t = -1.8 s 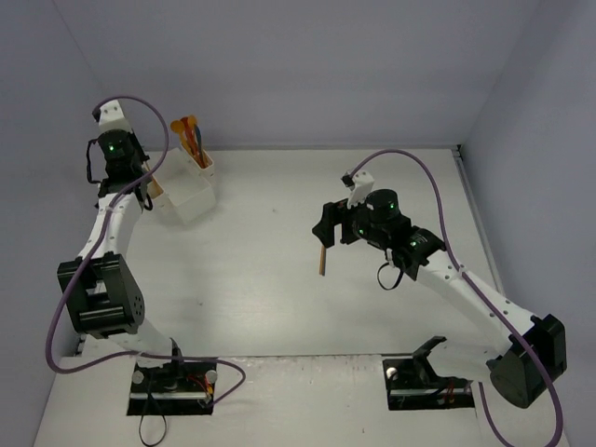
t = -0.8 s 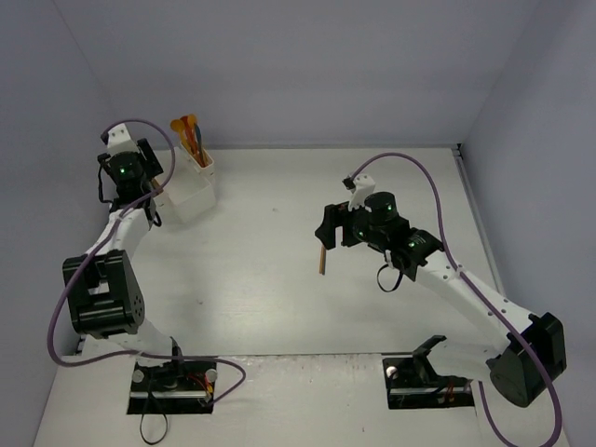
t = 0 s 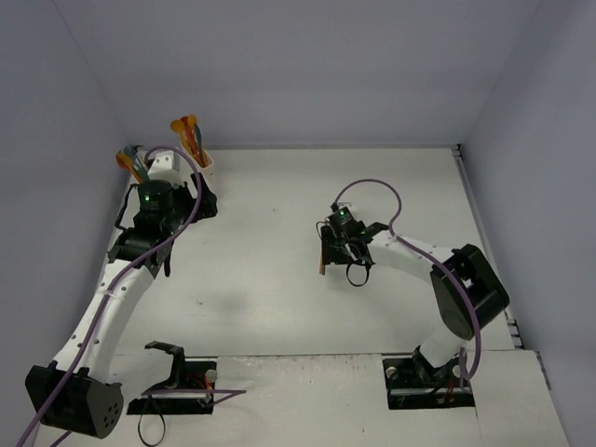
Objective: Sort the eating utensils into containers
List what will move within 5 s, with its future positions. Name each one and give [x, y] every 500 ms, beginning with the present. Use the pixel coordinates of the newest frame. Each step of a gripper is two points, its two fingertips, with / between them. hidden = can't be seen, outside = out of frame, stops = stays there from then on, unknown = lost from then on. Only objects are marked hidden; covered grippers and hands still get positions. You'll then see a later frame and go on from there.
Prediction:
dark blue chopstick: [324, 248] [324, 248] [331, 246] [338, 245] [345, 243] [312, 208] [303, 209] [286, 196] [198, 173] hidden hidden
robot's left gripper: [186, 201]/[213, 196] [207, 225]/[232, 221] [209, 226]/[234, 222] [213, 228]/[237, 224] [232, 228]/[255, 225] [274, 211]/[296, 209] [299, 207]/[310, 206] [301, 197]/[301, 197] [186, 158]/[187, 158] [136, 146]/[136, 146] [139, 150]/[139, 150]
robot's right gripper: [328, 261]/[342, 261] [325, 261]/[336, 261] [326, 261]/[335, 261] [331, 261]/[335, 261] [349, 261]/[349, 261] [320, 233]/[320, 233] [311, 237]/[311, 237] [297, 235]/[317, 227] [312, 219]/[338, 214] [318, 219]/[343, 214] [325, 217]/[350, 213]

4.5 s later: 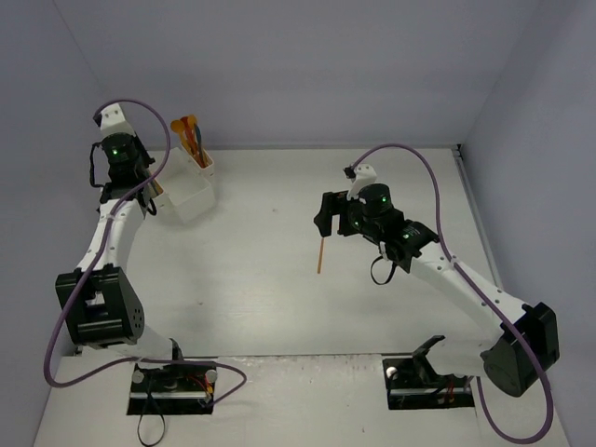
orange chopstick: [322, 245] [322, 245] [322, 245] [322, 245] [322, 245] [322, 245] [321, 233] [307, 214] [302, 217] [255, 193] hidden
robot's left gripper: [136, 146]/[136, 146] [139, 150]/[139, 150] [134, 171]/[152, 165] [136, 164]/[166, 154] [182, 223]/[210, 215] [198, 229]/[225, 223] [256, 225]/[281, 222] [284, 208]/[308, 205] [305, 199]/[305, 199] [261, 176]/[261, 176] [121, 136]/[121, 136]
robot's right gripper: [318, 219]/[343, 214] [325, 217]/[350, 213] [326, 218]/[349, 215] [327, 239]/[349, 239] [315, 259]/[331, 259] [324, 263]/[325, 263] [329, 255]/[329, 255] [313, 241]/[313, 241] [311, 244]/[311, 244] [299, 245]/[323, 234] [314, 234]/[338, 225]

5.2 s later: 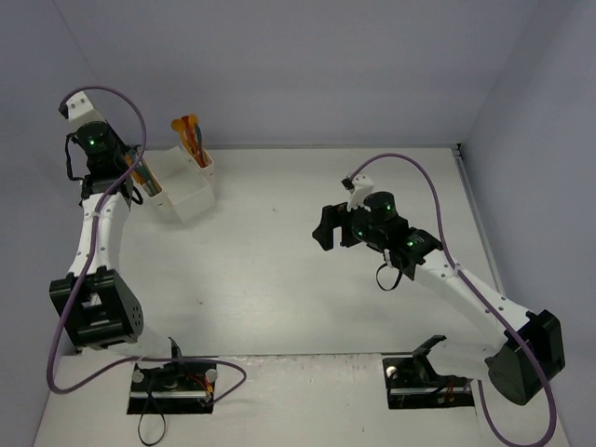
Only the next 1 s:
robot's left gripper: [108, 136]/[108, 136] [125, 150]/[125, 150] [107, 158]/[129, 147]

